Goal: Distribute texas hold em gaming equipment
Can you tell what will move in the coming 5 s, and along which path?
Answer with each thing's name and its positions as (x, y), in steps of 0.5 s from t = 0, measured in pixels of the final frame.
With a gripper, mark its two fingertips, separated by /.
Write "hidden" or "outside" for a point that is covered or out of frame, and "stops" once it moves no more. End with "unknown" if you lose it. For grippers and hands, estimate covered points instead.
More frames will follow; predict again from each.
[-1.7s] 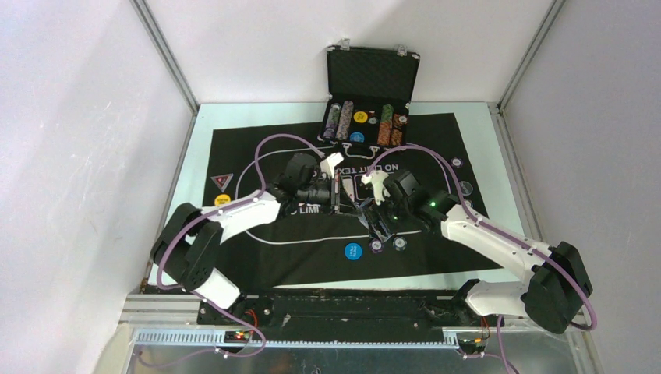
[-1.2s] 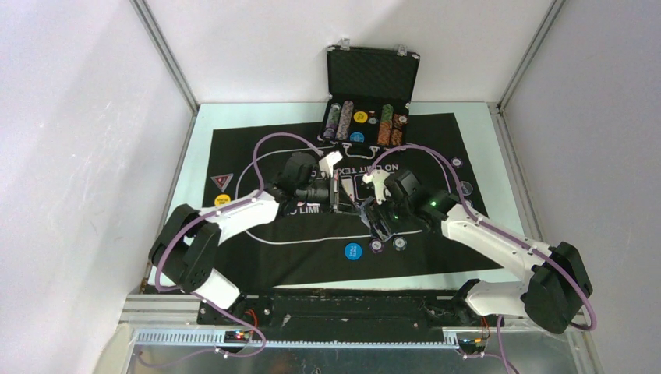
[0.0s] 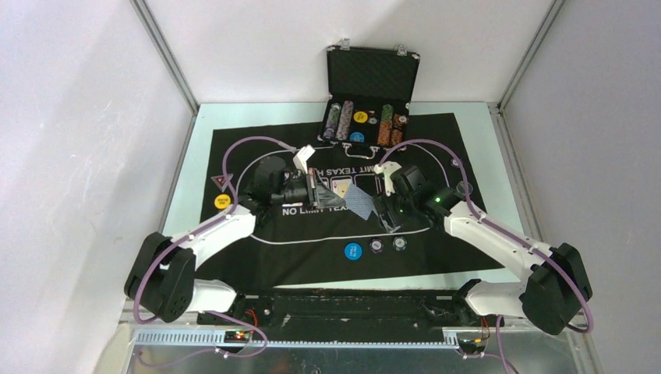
blue-backed playing card: (358, 201) (361, 194) (364, 188) stops
blue-backed playing card: (386, 217) (395, 212) stops
deck of blue-backed cards: (387, 218) (396, 213) stops
left gripper: (346, 199)/(346, 202) (350, 191)/(349, 193) (355, 181)/(353, 183) (357, 175)/(355, 176) (356, 174)/(354, 175) (356, 177)/(354, 178) (358, 175)/(354, 177) (360, 173)/(355, 176) (362, 172)/(356, 176) (364, 171)/(356, 175) (376, 158)/(356, 166)
right gripper: (381, 226)/(398, 221) (389, 219)/(406, 215) stops

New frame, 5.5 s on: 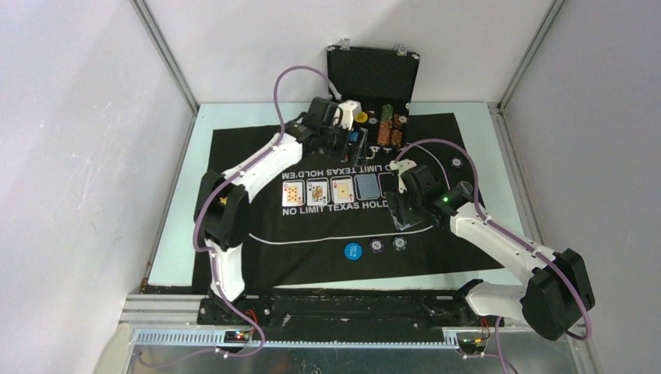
blue-backed playing card: (400, 212) (401, 212) (402, 211) (404, 211) (404, 211) (401, 212) (392, 217) (382, 222) stops
deck of blue-backed cards: (401, 213) (402, 213) (403, 212) (405, 212) (405, 212) (402, 213) (393, 218) (383, 224) stops
left gripper: (362, 167)/(342, 162) (379, 176)/(360, 176) (383, 182)/(363, 181) (386, 187)/(365, 186) (387, 183)/(366, 182) (372, 176)/(351, 177) (360, 183)/(346, 189) (370, 199)/(367, 209) (373, 205)/(368, 215) (376, 211)/(370, 220) (374, 213)/(371, 220)
right gripper: (393, 218)/(410, 214) (395, 218)/(411, 214) (396, 217)/(413, 213) (398, 217)/(415, 213) (398, 217)/(415, 213) (395, 219)/(412, 214) (386, 225)/(402, 220) (377, 232)/(394, 226) stops

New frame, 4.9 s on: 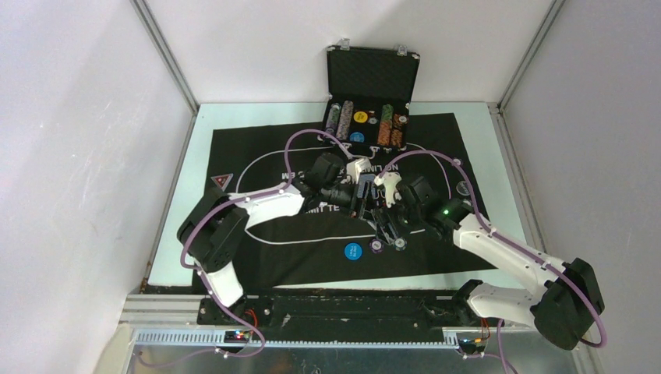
blue-backed playing card: (383, 225) (382, 224) (381, 222) (375, 215) (370, 207) (362, 200) (373, 196) (384, 191) (388, 187) stops
deck of blue-backed cards: (385, 226) (385, 226) (385, 226) (386, 226) (395, 218) (406, 211) (411, 209) stops
left gripper: (375, 213)/(371, 221) (373, 213)/(371, 218) (372, 212)/(370, 215) (368, 206)/(367, 209) (363, 201)/(362, 204) (355, 198)/(354, 201) (368, 192)/(366, 193) (380, 185)/(378, 186) (383, 181)/(381, 182) stops
right gripper: (380, 236)/(396, 229) (380, 236)/(396, 229) (380, 236)/(396, 229) (381, 236)/(397, 229) (389, 225)/(405, 220) (399, 216)/(416, 212) (403, 214)/(422, 210) stops

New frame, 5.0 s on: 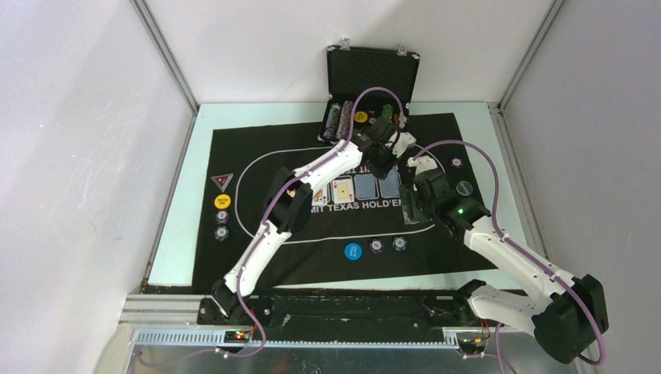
left gripper: (385, 178)/(382, 179) (387, 179)/(381, 180) (393, 181)/(385, 184) (397, 182)/(380, 184) (397, 182)/(377, 182) (399, 184)/(378, 184) (399, 184)/(378, 183) (399, 181)/(378, 180) (400, 179)/(378, 179) (400, 177)/(378, 176) (386, 159)/(365, 161)

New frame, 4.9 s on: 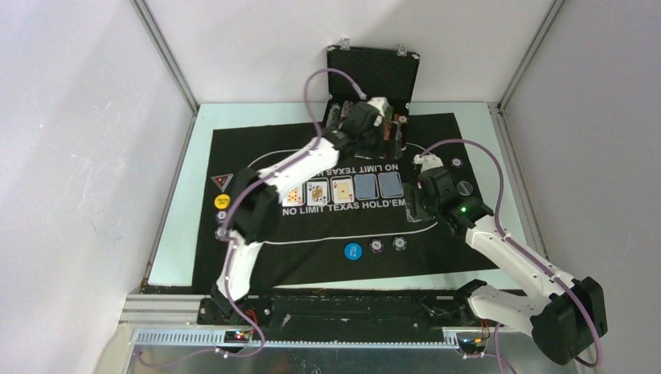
left gripper: (399, 158)/(378, 158) (280, 169)/(259, 182) (256, 183)/(240, 197) stops
right gripper: (409, 210)/(430, 207) (412, 208)/(435, 206) (410, 206)/(435, 205) (410, 206)/(435, 205) (407, 206)/(439, 205) (406, 204)/(439, 203) (406, 204)/(439, 203) (406, 206)/(438, 205) (406, 206)/(438, 205) (404, 189)/(437, 189) (407, 177)/(434, 177)

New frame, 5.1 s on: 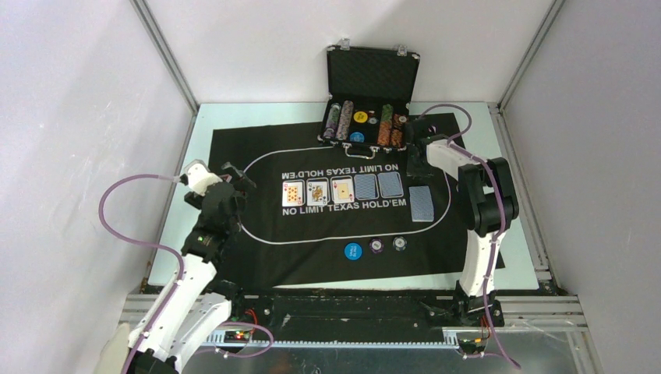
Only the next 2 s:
right gripper: (407, 175)/(434, 175) (408, 182)/(434, 182) (412, 181)/(437, 183) (418, 163)/(445, 170) (433, 181)/(455, 189)

